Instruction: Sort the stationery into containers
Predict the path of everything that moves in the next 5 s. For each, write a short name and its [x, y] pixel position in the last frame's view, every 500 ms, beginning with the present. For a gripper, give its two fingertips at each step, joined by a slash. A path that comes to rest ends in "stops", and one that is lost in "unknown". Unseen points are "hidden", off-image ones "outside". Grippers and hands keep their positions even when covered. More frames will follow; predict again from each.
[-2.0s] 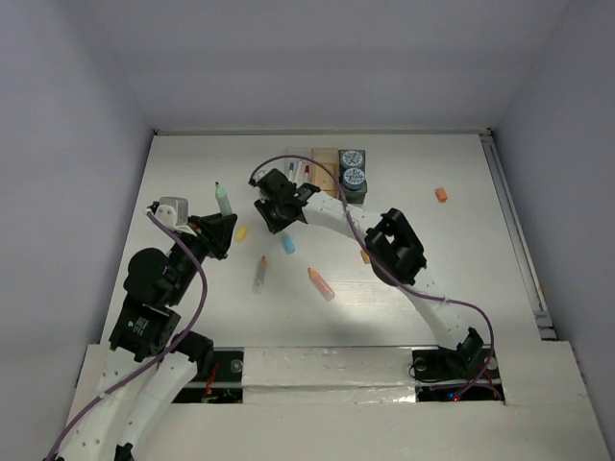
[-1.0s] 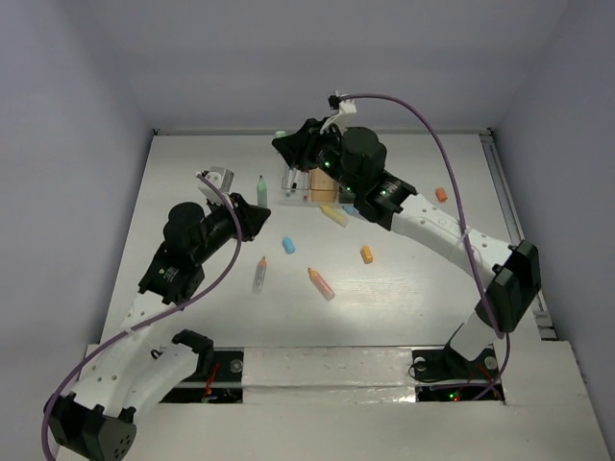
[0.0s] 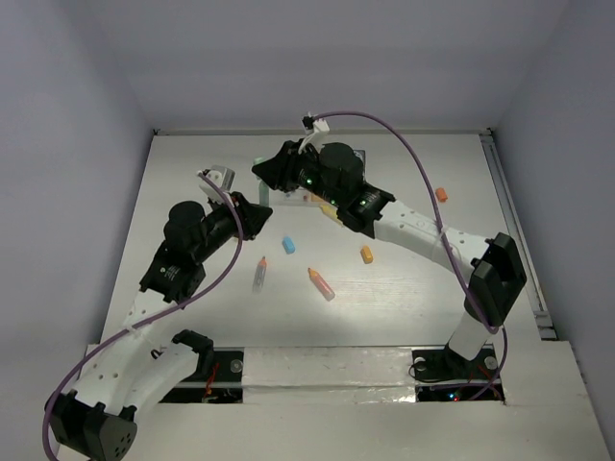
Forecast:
green highlighter: [263, 193] [263, 193] [265, 194] [265, 193] [262, 192] [260, 192] [259, 195] [268, 198] [282, 199] [296, 187] [311, 175]
green cap: [259, 165] [258, 167] [260, 163] [262, 160] [262, 162] [258, 168] [258, 175] [270, 180] [285, 185] hidden hidden
robot's left gripper: [266, 207]/[269, 207] [267, 207]/[270, 207] [268, 208]/[272, 208] [267, 207]/[270, 208] [265, 206]/[268, 207] [262, 205]/[266, 206] [259, 207]/[262, 207] [267, 210]/[271, 211] [274, 212]/[279, 213] [281, 202]/[288, 204] [227, 201]/[262, 205]
robot's right gripper: [253, 168]/[259, 166] [253, 166]/[259, 165] [255, 162]/[262, 160] [257, 159]/[264, 157] [255, 164]/[262, 162] [253, 172]/[259, 169] [248, 178]/[255, 176] [262, 186]/[268, 184] [277, 193]/[282, 193] [286, 179]/[292, 179] [313, 142]/[319, 143]

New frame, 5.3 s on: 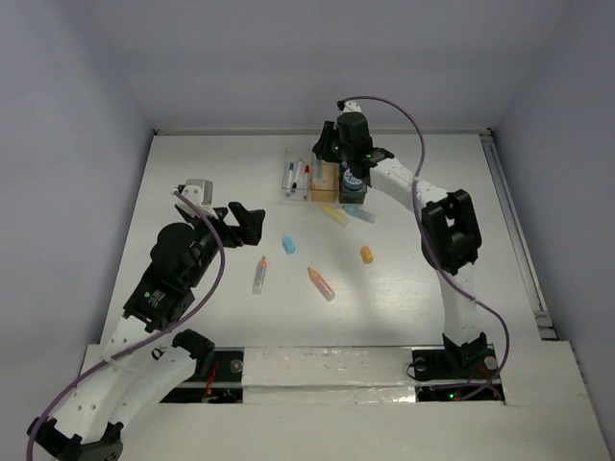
green highlighter: [320, 168] [321, 175] [321, 181] stops
robot's left gripper: [226, 207]/[262, 210] [223, 206]/[259, 208] [215, 205]/[251, 205] [205, 204]/[242, 203] [207, 205]/[243, 204] [212, 206]/[248, 205] [214, 206]/[250, 206] [217, 205]/[253, 206] [220, 205]/[255, 207] [220, 205]/[255, 207] [225, 205]/[260, 208]
robot's right gripper: [315, 148]/[322, 149] [312, 154]/[334, 155] [304, 190]/[330, 185] [316, 253]/[337, 246] [327, 252]/[341, 248] [364, 220]/[386, 216] [355, 215]/[374, 207] [361, 222]/[367, 220] [358, 227]/[374, 221] [354, 221]/[366, 216] [358, 224]/[364, 222]

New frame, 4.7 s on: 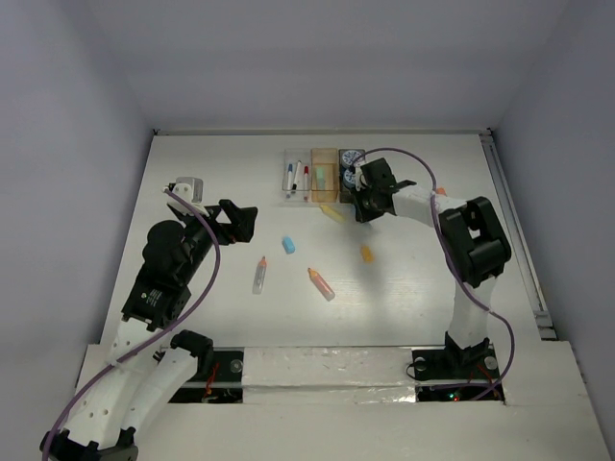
blue highlighter: [359, 214] [355, 208] [294, 197] [266, 197] [258, 197] [259, 200] [253, 198] [247, 196] stops
robot's left gripper: [220, 205]/[255, 207] [234, 206]/[267, 210] [264, 214]/[281, 219] [264, 212]/[275, 215] [263, 212]/[266, 213] [261, 217]/[264, 218] [254, 213]/[258, 214] [249, 211]/[253, 212] stops
robot's right gripper: [358, 219]/[363, 217] [350, 210]/[356, 208] [284, 199]/[290, 197] [263, 200]/[269, 198] [253, 202]/[259, 199] [254, 208]/[264, 204] [292, 204]/[310, 194] [280, 262]/[299, 253] [265, 266]/[285, 258] [269, 257]/[289, 249] [279, 245]/[302, 238]

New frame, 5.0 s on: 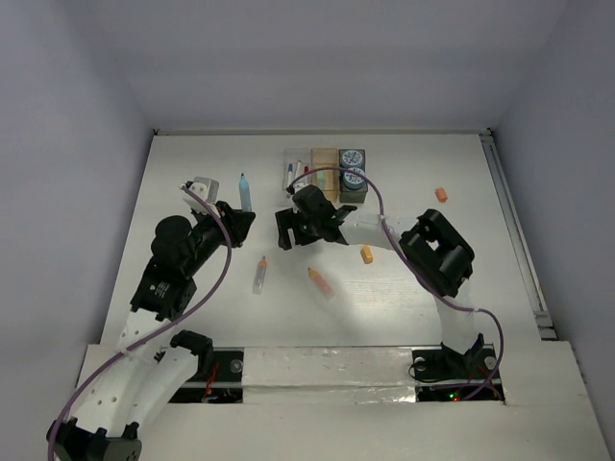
blue highlighter: [245, 195] [245, 195] [246, 195] [246, 195] [246, 195] [246, 195] [247, 196] [247, 196] [254, 198] [259, 200] [259, 200]
blue cap: hidden hidden hidden [294, 223] [294, 223] [294, 223] [293, 225] [297, 223] hidden [269, 159] [255, 167]
robot's left gripper: [249, 211]/[253, 212] [249, 211]/[253, 212] [249, 211]/[253, 212] [249, 211]/[253, 212] [249, 211]/[253, 212] [250, 212]/[254, 213] [251, 213]/[255, 214] [251, 212]/[255, 214] [256, 214]/[260, 215] [261, 217]/[265, 218] [262, 217]/[266, 218]
robot's right gripper: [279, 245]/[302, 238] [283, 238]/[307, 231] [289, 232]/[314, 225] [278, 226]/[302, 220] [282, 225]/[306, 217] [287, 224]/[302, 219] [290, 226]/[304, 221] [294, 222]/[300, 220] [288, 171]/[295, 169] [263, 156]/[270, 154] [250, 162]/[256, 160]

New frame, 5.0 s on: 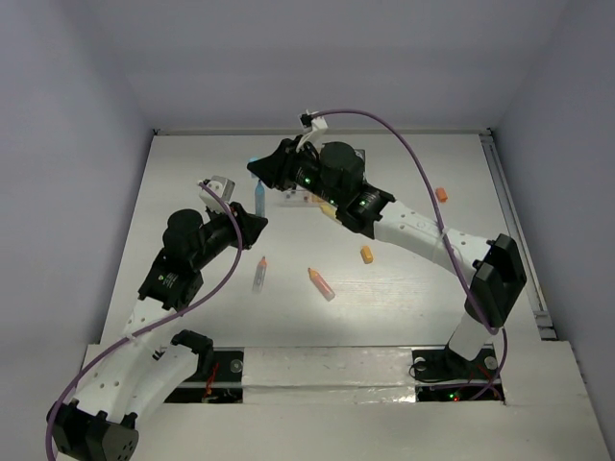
blue highlighter: [259, 200] [257, 199] [252, 199] [251, 204] [255, 217] [257, 236] [253, 244] [280, 222] [322, 166] [328, 177] [331, 179]
blue cap: [255, 167] [254, 168] [250, 174] [248, 182] [254, 196] [258, 217] [255, 225] [280, 203] hidden hidden hidden
robot's left gripper: [262, 217]/[266, 218] [261, 216]/[265, 218] [254, 213]/[258, 214] [253, 217]/[257, 218] [256, 229]/[260, 230] [255, 251]/[258, 252] [252, 259]/[255, 259] [229, 212]/[260, 216] stops
robot's right gripper: [250, 162]/[256, 160] [249, 164]/[256, 163] [243, 170]/[250, 168] [242, 180]/[249, 178] [248, 196]/[254, 194] [254, 222]/[259, 221] [249, 231]/[255, 230] [277, 197]/[282, 197] [319, 142]/[325, 143] [320, 159]/[336, 158] [318, 174]/[340, 171]

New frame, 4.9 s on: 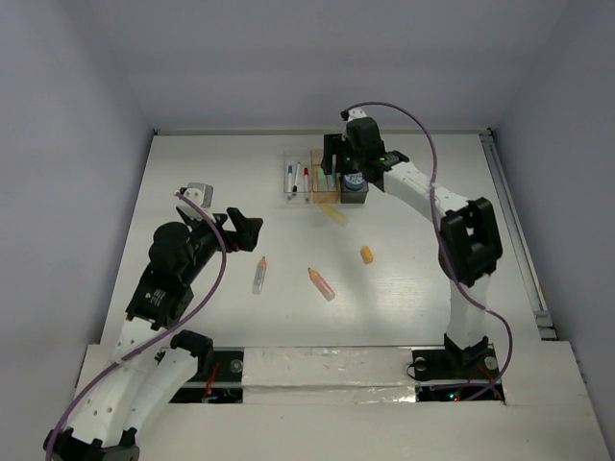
grey highlighter with orange tip: [259, 275] [259, 275] [259, 275] [259, 275] [260, 274] [276, 270] [280, 231] [268, 204] [256, 205] [251, 206] [247, 206]
robot's left gripper: [227, 214]/[261, 219] [216, 213]/[251, 215] [208, 213]/[244, 214] [209, 215]/[245, 216] [206, 215]/[242, 215] [202, 216]/[239, 214] [226, 215]/[257, 217] [247, 219]/[262, 221] [250, 219]/[260, 221] [253, 220]/[257, 221] [249, 219]/[253, 220]
robot's right gripper: [321, 165]/[343, 163] [292, 269]/[312, 258] [259, 281]/[281, 270] [248, 274]/[266, 266] [251, 273]/[267, 265] [262, 268]/[268, 265] [282, 220]/[289, 218] [260, 202]/[267, 200] [247, 207]/[254, 205] [245, 209]/[251, 206] [283, 203]/[299, 197]

